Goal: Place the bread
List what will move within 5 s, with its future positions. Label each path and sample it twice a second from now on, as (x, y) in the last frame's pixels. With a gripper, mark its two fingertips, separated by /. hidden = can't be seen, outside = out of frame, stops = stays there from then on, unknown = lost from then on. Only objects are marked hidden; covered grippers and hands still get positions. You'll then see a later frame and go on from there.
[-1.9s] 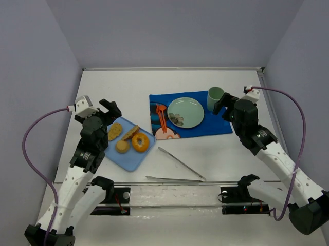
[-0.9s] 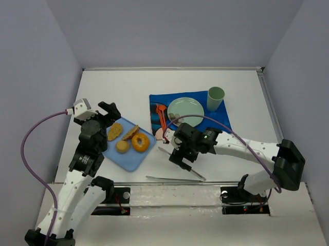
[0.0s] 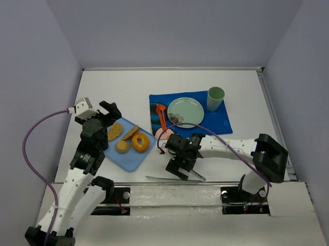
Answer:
metal tongs: (178, 171) (178, 171) (178, 169) (175, 164) (168, 149) (166, 141) (164, 138) (162, 142) (161, 143) (177, 123) (199, 120)
orange bagel: (140, 142) (140, 142) (140, 142) (140, 142) (140, 142) (140, 142) (140, 142) (140, 142) (140, 143) (156, 114) (186, 111)
robot's right gripper: (183, 179)/(190, 163) (183, 181)/(190, 165) (184, 178)/(191, 163) (184, 170)/(185, 167) (175, 155)/(177, 152) (171, 147)/(175, 143) (167, 143)/(174, 138) (164, 148)/(171, 143) (164, 149)/(168, 146) (173, 132)/(178, 130) (204, 122)/(209, 122)

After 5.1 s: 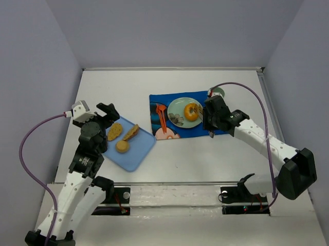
metal tongs: (204, 120) (196, 117) (166, 121) (151, 130) (148, 134) (150, 135) (168, 127) (186, 118) (193, 117) (191, 116) (184, 135)
bread slice with brown crust: (131, 133) (131, 133) (131, 133) (131, 133) (130, 134) (128, 134) (147, 121) (167, 108) (177, 110) stops
robot's right gripper: (204, 124)/(209, 124) (201, 119)/(211, 118) (164, 129)/(171, 127) (152, 135)/(160, 134) (147, 139)/(154, 139) (149, 140)/(153, 140) (153, 132)/(157, 131) (184, 122)/(188, 122) (192, 120)/(199, 121) (194, 120)/(200, 119) (178, 155)/(182, 148)

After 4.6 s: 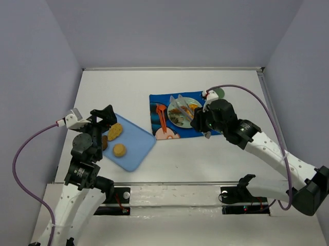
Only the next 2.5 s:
metal tongs: (191, 116) (182, 139) (178, 159) (182, 166) stops
robot's right gripper: (190, 124)/(196, 122) (178, 159)/(181, 152) (182, 165)/(190, 156) (182, 155)/(195, 143) (215, 113)/(233, 119) (213, 111)/(231, 117)

